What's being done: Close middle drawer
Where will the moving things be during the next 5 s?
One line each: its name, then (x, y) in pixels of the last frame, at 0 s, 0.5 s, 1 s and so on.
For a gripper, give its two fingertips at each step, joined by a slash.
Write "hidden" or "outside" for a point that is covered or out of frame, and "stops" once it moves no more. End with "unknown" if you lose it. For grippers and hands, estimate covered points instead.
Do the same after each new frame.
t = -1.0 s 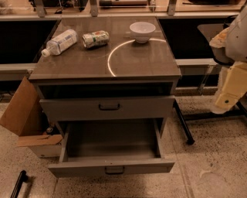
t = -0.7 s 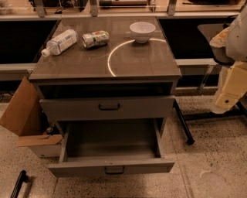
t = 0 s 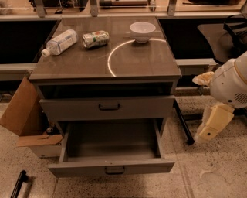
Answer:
robot gripper: (193, 80)/(198, 140) (184, 90)/(189, 149) (156, 118)/(162, 174) (149, 128)/(155, 184) (146, 135)/(152, 189) (145, 146)/(151, 196) (144, 155)/(151, 196) (144, 166)/(149, 196) (145, 178)/(147, 188) (145, 175)/(147, 183) (146, 172)/(147, 177)

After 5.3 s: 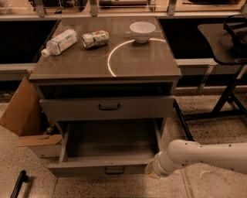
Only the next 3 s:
gray drawer with black handle: (112, 148) (112, 142) (112, 137) (111, 130) (111, 124) stops
robot gripper: (146, 169)/(147, 174) (144, 163)/(145, 167) (142, 157)/(144, 160) (140, 150)/(140, 153) (137, 143)/(137, 146) (136, 139)/(137, 142) (139, 141)/(139, 145)

